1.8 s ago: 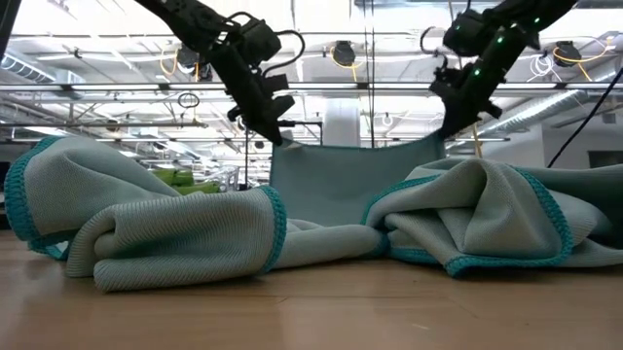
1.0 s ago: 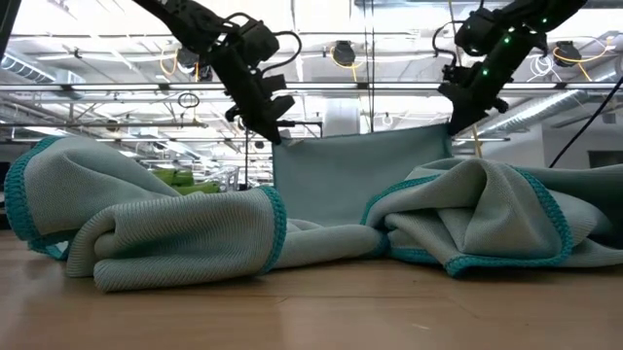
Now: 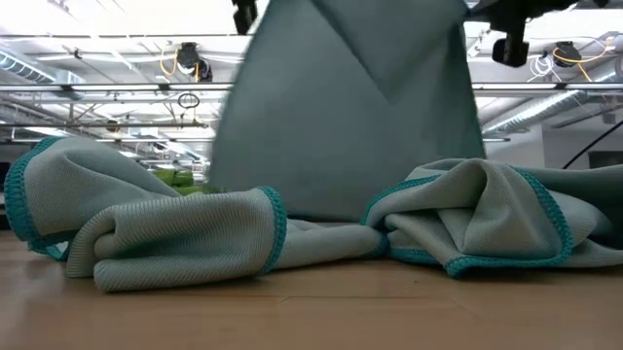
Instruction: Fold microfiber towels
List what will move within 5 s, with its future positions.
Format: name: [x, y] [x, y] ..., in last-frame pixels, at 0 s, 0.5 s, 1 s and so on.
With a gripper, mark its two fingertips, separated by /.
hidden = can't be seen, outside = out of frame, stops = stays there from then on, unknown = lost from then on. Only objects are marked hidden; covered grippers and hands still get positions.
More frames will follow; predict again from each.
teal-edged microfiber towel: [349, 115] [358, 177] [357, 195] [359, 210] [365, 217] [368, 221] stops
robot's left gripper: outside [278, 116]/[278, 116] [288, 164]/[288, 164] [285, 176]/[286, 176] [267, 194]/[267, 194] [264, 195]/[264, 195] [263, 196]/[263, 196] [260, 188]/[264, 184] [277, 148]/[284, 142] [347, 145]/[350, 143] [312, 225]/[313, 225]
robot's right gripper: [461, 21]/[461, 21] [438, 108]/[438, 108] [442, 160]/[442, 160] [464, 186]/[464, 186] [481, 204]/[481, 205] [490, 202]/[491, 203] [492, 205]/[494, 208] [500, 191]/[518, 211] [442, 155]/[458, 171] [458, 205]/[463, 209] [474, 202]/[480, 206]

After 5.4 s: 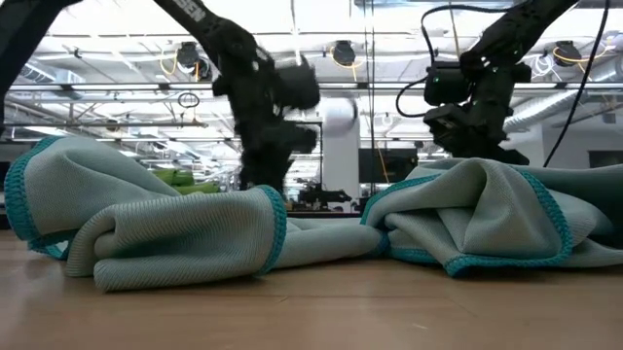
robot's left gripper: [283, 216]/[283, 216] [359, 204]/[359, 203] [332, 232]/[332, 232] [333, 221]/[333, 221] [344, 157]/[346, 155] [382, 106]/[384, 103] [440, 115]/[444, 112] [482, 189]/[497, 193] [482, 219]/[495, 229] [478, 234]/[485, 238] [480, 249]/[481, 250]
robot's right gripper: [459, 186]/[465, 190] [448, 211]/[454, 215] [472, 230]/[477, 232] [475, 208]/[481, 210] [455, 192]/[468, 198] [451, 205]/[469, 214] [453, 218]/[467, 226] [454, 214]/[462, 219] [456, 214]/[464, 219] [470, 219]/[478, 224] [479, 216]/[488, 222]

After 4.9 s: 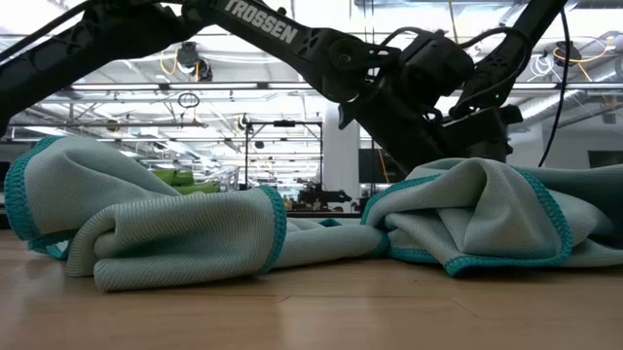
teal-edged microfiber towel: [370, 226] [371, 225] [375, 221] [393, 211] [409, 199] [407, 199] [402, 190] [394, 175] [400, 156] [409, 136] [384, 126]
robot's left gripper: [479, 249]/[480, 250] [473, 224]/[473, 224] [473, 178]/[473, 178] [458, 149]/[458, 149] [447, 133]/[447, 133] [443, 135]/[443, 135] [439, 137]/[439, 137] [417, 97]/[417, 97] [399, 53]/[399, 53] [388, 21]/[388, 21] [354, 31]/[355, 30]
robot's right gripper: [477, 218]/[485, 224] [476, 184]/[493, 200] [481, 146]/[479, 163] [485, 158]/[468, 169] [512, 206]/[477, 202] [492, 216]/[469, 209] [486, 223]/[481, 222] [482, 177]/[482, 177] [465, 107]/[464, 107] [450, 67]/[450, 67] [421, 55]/[421, 55]

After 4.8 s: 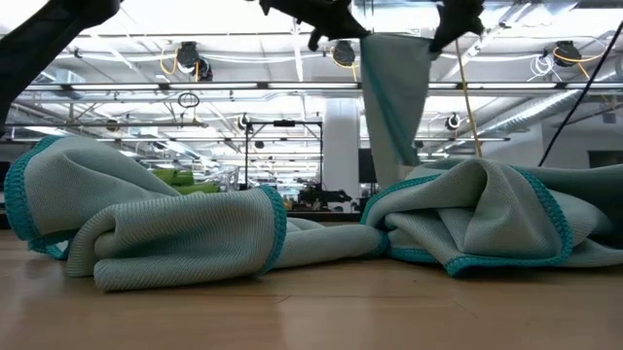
teal-edged microfiber towel: [398, 128] [396, 125] [494, 129] [456, 141] [440, 149] [424, 157] [409, 165] [405, 165] [401, 164] stops
robot's left gripper: [365, 33]/[365, 33] [352, 42]/[352, 42] [349, 55]/[349, 55] [387, 53]/[400, 39] [415, 39]/[446, 28] [386, 80]/[418, 72] [386, 112]/[419, 98] [374, 132]/[399, 126] [374, 135]/[392, 133] [372, 129]/[386, 127] [366, 135]/[378, 135]
robot's right gripper: [432, 55]/[432, 55] [435, 42]/[435, 42] [455, 37]/[455, 37] [452, 42]/[452, 42] [445, 45]/[445, 45] [414, 73]/[414, 73] [405, 84]/[405, 84] stops

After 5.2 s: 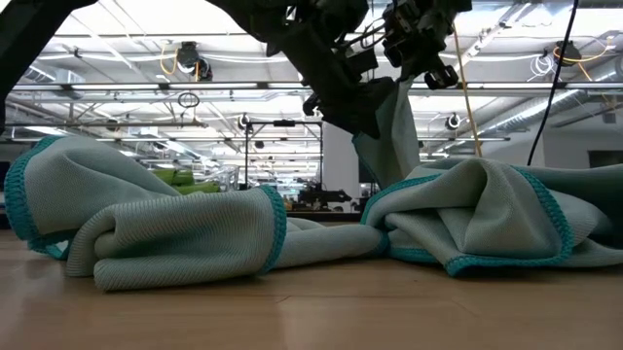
teal-edged microfiber towel: [396, 163] [396, 163] [396, 163] [384, 154] [350, 141] [349, 120] [337, 123] [340, 129] [352, 136] [365, 143] [370, 144]
robot's left gripper: [366, 134]/[379, 135] [363, 139]/[375, 140] [364, 140]/[372, 140] [355, 106]/[356, 106] [321, 72]/[322, 72] [333, 18]/[333, 18] [321, 29]/[321, 29] [322, 44]/[322, 44] [330, 72]/[330, 72] [349, 70]/[349, 70] [332, 51]/[332, 51]
robot's right gripper: [404, 82]/[404, 82] [404, 82]/[404, 82] [404, 82]/[404, 82] [398, 91]/[398, 91] [371, 78]/[371, 78] [385, 27]/[385, 27] [379, 46]/[379, 46] [402, 50]/[402, 50] [437, 78]/[437, 78] [452, 87]/[452, 87] [403, 62]/[403, 62]

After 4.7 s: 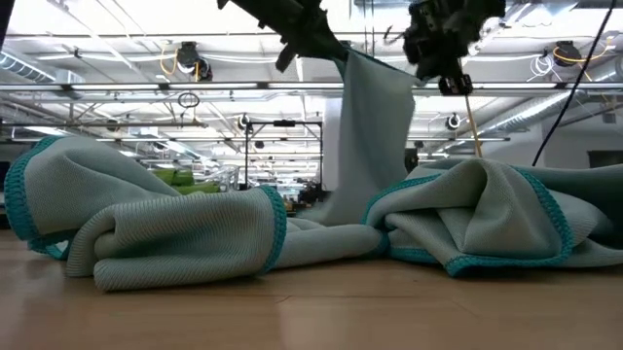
teal-edged microfiber towel: [370, 146] [370, 143] [370, 140] [377, 138] [383, 149] [372, 175] [370, 173] [372, 154] [369, 132] [374, 135] [378, 141]
robot's left gripper: [344, 60]/[345, 60] [330, 43]/[330, 43] [324, 65]/[324, 65] [337, 56]/[337, 56] [337, 64]/[337, 63] [322, 121]/[322, 120] [318, 155]/[318, 155] [340, 84]/[341, 84] [342, 17]/[342, 16] [340, 49]/[340, 49] [339, 62]/[339, 61]
robot's right gripper: [428, 89]/[428, 89] [391, 56]/[391, 56] [394, 60]/[394, 60] [405, 50]/[405, 50] [452, 71]/[452, 71] [440, 131]/[440, 131] [417, 166]/[417, 166] [425, 112]/[425, 112] [408, 45]/[408, 45] [429, 54]/[429, 54] [426, 79]/[426, 79]

